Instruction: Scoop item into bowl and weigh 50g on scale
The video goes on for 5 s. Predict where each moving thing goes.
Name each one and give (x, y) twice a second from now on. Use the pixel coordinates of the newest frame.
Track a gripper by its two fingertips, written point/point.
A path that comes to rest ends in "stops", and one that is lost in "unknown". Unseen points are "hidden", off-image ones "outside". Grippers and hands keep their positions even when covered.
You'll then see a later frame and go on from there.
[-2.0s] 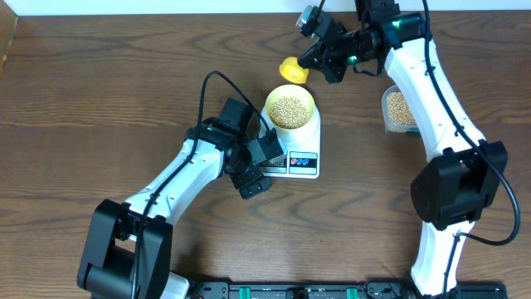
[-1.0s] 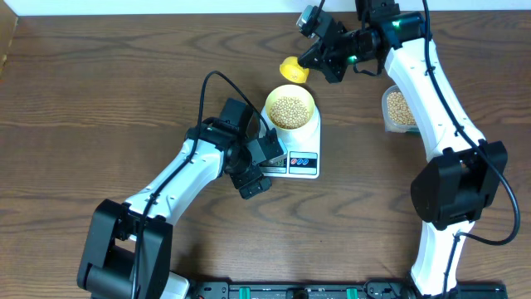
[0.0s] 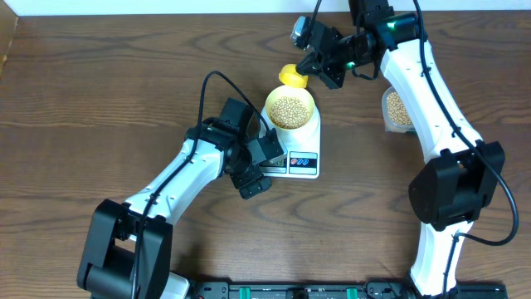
yellow measuring scoop: (298, 74) (298, 73) (300, 66) (300, 65) (300, 63) (299, 68) (297, 77) (295, 87) (295, 91) (296, 96) (294, 100)
robot's right gripper: (299, 70)/(299, 70) (299, 69)/(299, 69) (301, 63)/(301, 63) (301, 59)/(301, 59) (300, 59)/(300, 59) (291, 65)/(291, 65) (285, 84)/(285, 84) (291, 85)/(291, 85) (291, 85)/(291, 85) (292, 93)/(292, 93) (289, 97)/(289, 97)

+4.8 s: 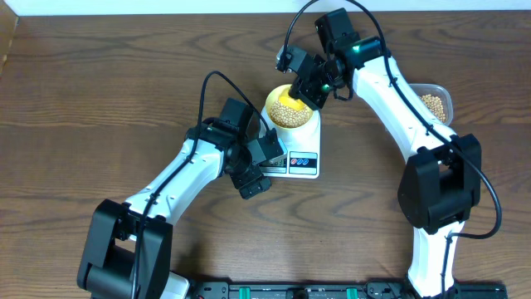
yellow measuring scoop: (295, 98) (292, 104) (295, 96) (297, 81) (299, 74) (313, 55) (327, 40) (317, 47) (306, 53) (300, 57) (298, 59)
robot's right gripper: (291, 95)/(291, 95) (289, 97)/(289, 97) (296, 88)/(296, 88) (296, 74)/(296, 74) (296, 75)/(296, 75) (310, 51)/(310, 51) (328, 32)/(328, 32) (314, 34)/(314, 34) (305, 47)/(305, 47) (298, 51)/(298, 51) (298, 50)/(298, 50)

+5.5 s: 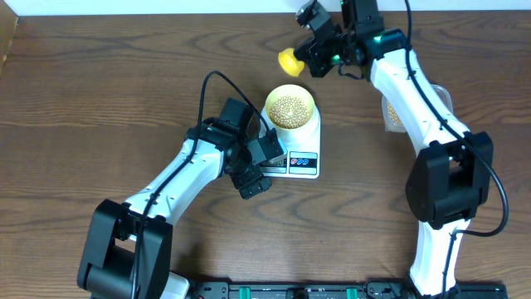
yellow measuring scoop: (295, 61) (291, 69) (291, 70) (290, 64) (296, 50) (304, 39) hidden hidden hidden (364, 11) (412, 58)
robot's right gripper: (294, 56)/(294, 56) (291, 63)/(291, 63) (291, 63)/(291, 63) (290, 61)/(290, 61) (301, 43)/(301, 43) (314, 19)/(314, 19) outside outside outside outside (414, 51)/(414, 51)

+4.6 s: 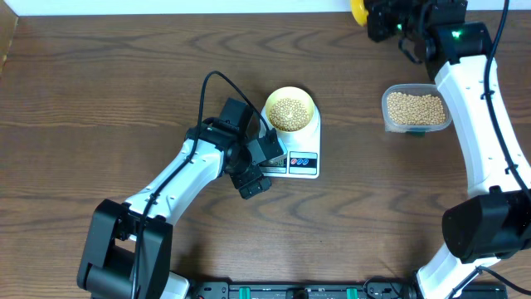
yellow measuring scoop: (364, 11) (422, 68) (435, 92) (426, 102) (424, 104) (423, 104) (421, 104) (420, 105) (428, 105) (432, 105) (432, 105)
robot's right gripper: (367, 6)/(367, 6) (427, 61)/(427, 61) (433, 84)/(433, 84) (424, 90)/(424, 90) (420, 94)/(424, 95) (415, 80)/(447, 82) (388, 41)/(413, 43) (359, 58)/(359, 58) (432, 70)/(432, 70) (471, 65)/(471, 65) (426, 38)/(463, 45)

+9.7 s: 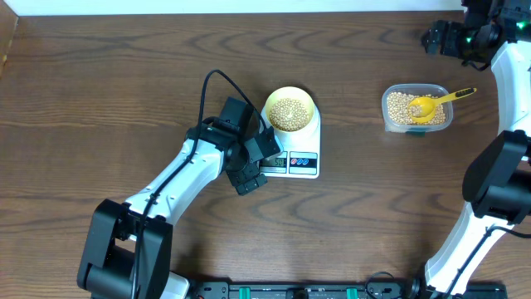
robot's right gripper: (424, 38)/(461, 45) (429, 39)/(467, 46) (430, 39)/(467, 47) (430, 39)/(467, 47) (430, 39)/(467, 47) (430, 39)/(467, 47) (430, 39)/(467, 47) (414, 44)/(451, 50) (440, 40)/(493, 37) (403, 116)/(447, 114) (391, 152)/(432, 150)

